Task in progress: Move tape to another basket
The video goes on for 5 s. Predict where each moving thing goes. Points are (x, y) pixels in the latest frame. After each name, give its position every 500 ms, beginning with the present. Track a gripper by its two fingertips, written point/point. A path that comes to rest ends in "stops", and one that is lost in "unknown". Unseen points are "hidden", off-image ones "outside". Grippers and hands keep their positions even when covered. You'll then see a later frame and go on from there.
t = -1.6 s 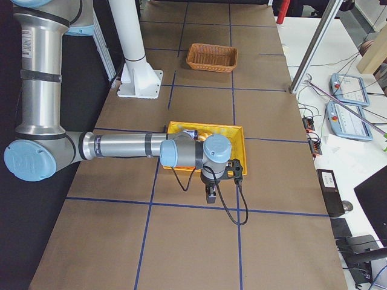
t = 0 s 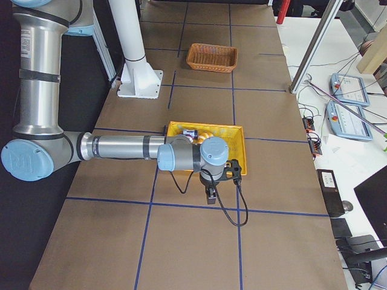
yellow tape roll: hidden hidden (218, 157) (218, 157) (218, 157) (218, 157) hidden hidden (211, 79) (205, 63) (199, 46)
robot's left gripper: outside outside outside outside outside outside outside outside (227, 1)/(228, 1) (228, 11)/(229, 9) (220, 20)/(222, 15)
robot's right gripper: (207, 178)/(210, 199) (212, 167)/(216, 186) (221, 150)/(227, 166) (220, 148)/(228, 162) (221, 153)/(229, 166) (222, 157)/(226, 164) (224, 148)/(225, 151) (217, 118)/(218, 122) (213, 90)/(213, 93) (207, 70)/(206, 73) (197, 53)/(196, 57)

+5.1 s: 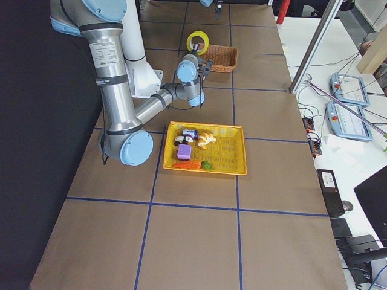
yellow tape roll: (198, 43) (196, 33) (193, 27) (188, 22) (187, 21) (187, 21) (186, 20) (192, 22) (199, 26) (210, 37) (211, 44)
robot's left gripper: (219, 19)/(220, 14) (205, 19)/(208, 5) (191, 18)/(194, 1) (190, 17)/outside (189, 19)/(193, 1) (188, 18)/(191, 6) (189, 12)/(189, 12) (190, 10)/(190, 10) (205, 25)/(205, 25) (216, 38)/(216, 38) (215, 45)/(215, 45)
robot's right gripper: (196, 51)/(195, 54) (194, 40)/(192, 43) (191, 32)/(189, 35) (185, 29)/(184, 32) (184, 29)/(182, 32) (183, 29)/(182, 33) (186, 26)/(180, 39) (191, 29)/(183, 44) (200, 55)/(194, 70) (212, 80)/(208, 97) (220, 98)/(216, 114)

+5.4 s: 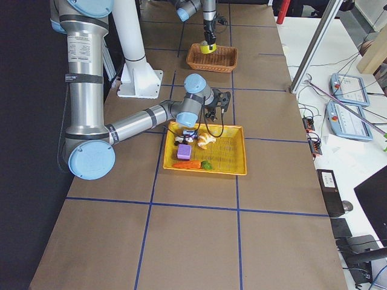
yellow tape roll: (208, 48) (209, 52) (209, 55) (210, 58) stops
robot's left gripper: (211, 50)/(211, 50) (211, 57)/(211, 57) (213, 61)/(213, 61) (213, 61)/(213, 61) (218, 47)/(223, 52) (228, 16)/(229, 21) outside outside outside stops
robot's right gripper: (220, 103)/(216, 119) (220, 102)/(216, 118) (220, 101)/(216, 116) (220, 100)/(216, 116) (223, 103)/(219, 119) (230, 124)/(230, 141) (217, 154)/(220, 173) (204, 169)/(206, 190) (203, 170)/(204, 191) (199, 178)/(200, 200) (202, 183)/(204, 205)

